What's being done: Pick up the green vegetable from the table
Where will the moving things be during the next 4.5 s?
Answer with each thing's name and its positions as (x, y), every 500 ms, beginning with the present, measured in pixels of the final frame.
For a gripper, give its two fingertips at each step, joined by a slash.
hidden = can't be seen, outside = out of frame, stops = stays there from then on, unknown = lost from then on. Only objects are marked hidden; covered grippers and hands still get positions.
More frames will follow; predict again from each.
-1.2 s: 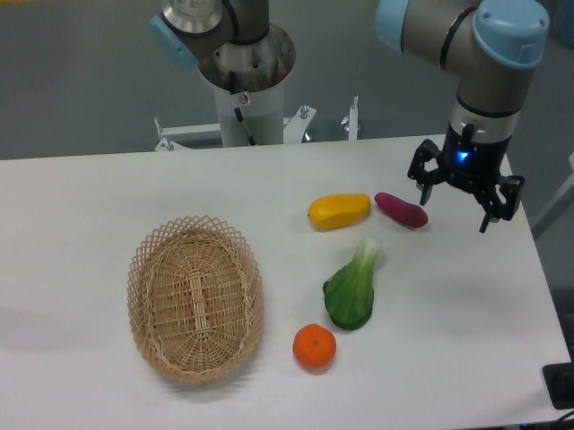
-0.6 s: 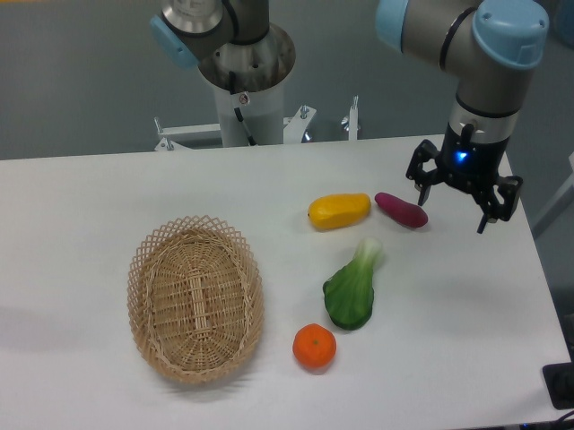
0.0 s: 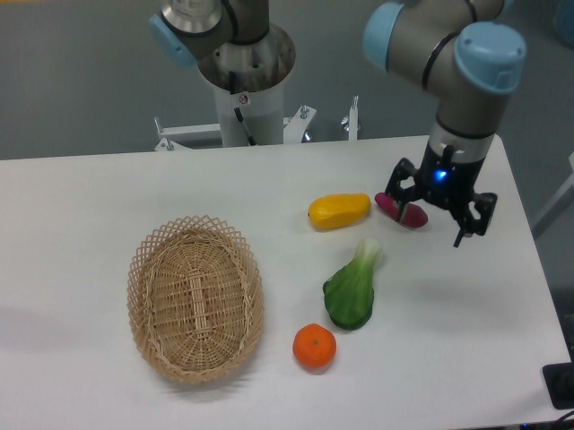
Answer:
green bok choy: (352, 287) (352, 287) (352, 287) (352, 287) (353, 287) (357, 289) (375, 292) (395, 293) (419, 281) (443, 265)
gripper: (455, 242)/(402, 219) (419, 258)/(373, 234) (397, 257)/(356, 233) (387, 263)/(348, 239) (383, 262)/(352, 243) (378, 260)/(365, 252) (400, 264)/(387, 256) (424, 264)/(408, 257) (442, 248)/(424, 242) (470, 226)/(450, 220)

